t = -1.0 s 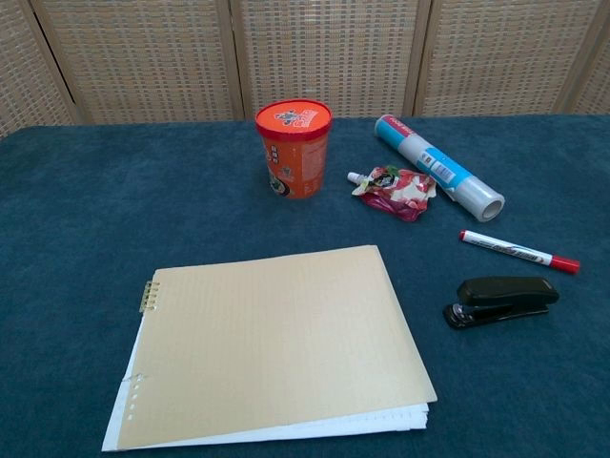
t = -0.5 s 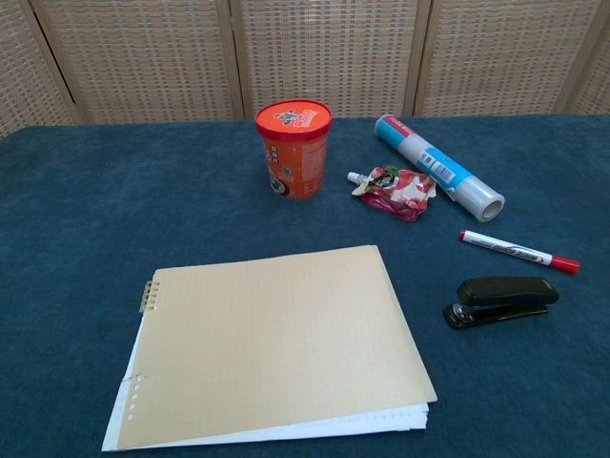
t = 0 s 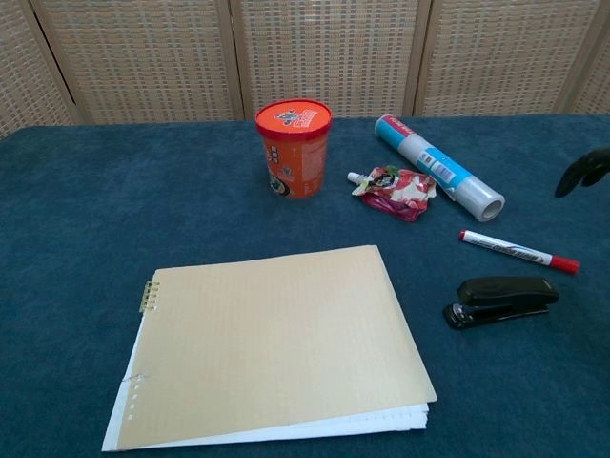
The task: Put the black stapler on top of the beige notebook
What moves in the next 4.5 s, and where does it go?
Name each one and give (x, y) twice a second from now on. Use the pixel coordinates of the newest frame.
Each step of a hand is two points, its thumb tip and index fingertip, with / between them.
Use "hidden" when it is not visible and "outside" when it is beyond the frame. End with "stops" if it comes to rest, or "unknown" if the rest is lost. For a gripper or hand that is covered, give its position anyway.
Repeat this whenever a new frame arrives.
black stapler: (500, 301) (500, 301) (499, 300) (459, 249) (345, 223) (292, 284) (293, 323) (295, 329) stops
silver and black robot hand: (608, 262)/(558, 196) (529, 309)/(487, 260) (503, 314)/(479, 285) (459, 265)/(439, 234) (344, 235)/(323, 206) (294, 291)/(270, 266) (311, 345)/(245, 295) (360, 316)/(261, 235) outside outside

